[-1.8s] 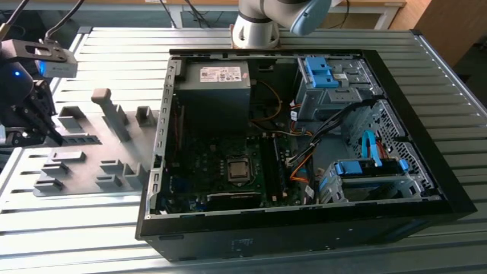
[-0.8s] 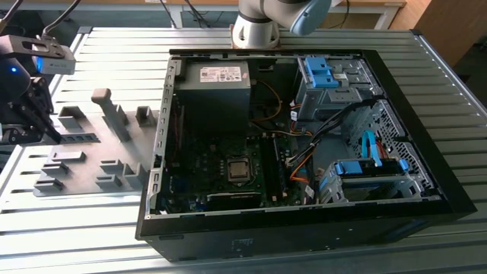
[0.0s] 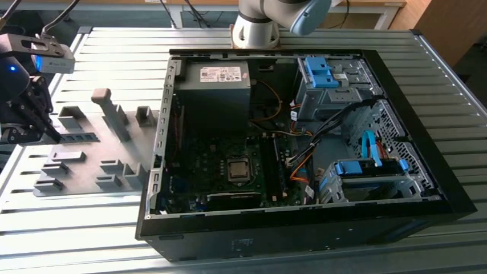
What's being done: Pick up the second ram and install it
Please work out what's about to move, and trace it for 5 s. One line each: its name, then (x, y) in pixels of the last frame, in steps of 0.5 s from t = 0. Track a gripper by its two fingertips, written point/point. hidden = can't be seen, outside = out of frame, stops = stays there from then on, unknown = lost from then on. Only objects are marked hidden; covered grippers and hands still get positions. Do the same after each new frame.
RAM stick: (58, 139) (57, 138) (56, 138) (55, 137) (54, 136) (54, 135) (53, 134) stops
gripper: (56, 141)/(56, 142) (56, 140)/(55, 142) (54, 139)/(54, 140) (54, 137)/(53, 139) (53, 137)/(52, 138) (52, 136)/(52, 138) (52, 135)/(51, 137) stops

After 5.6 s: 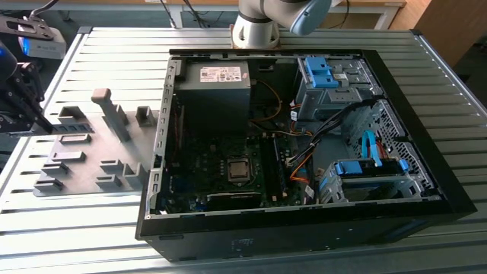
RAM stick: (50, 130) (49, 129) (49, 128) (48, 128) (47, 127) (47, 126) (46, 125) (46, 124) stops
gripper: (49, 132)/(48, 133) (48, 131)/(48, 133) (48, 130)/(47, 132) (47, 129)/(46, 131) (46, 128)/(45, 130) (45, 128)/(45, 130) (45, 127)/(44, 129) (44, 127)/(43, 129) (43, 126)/(42, 128) stops

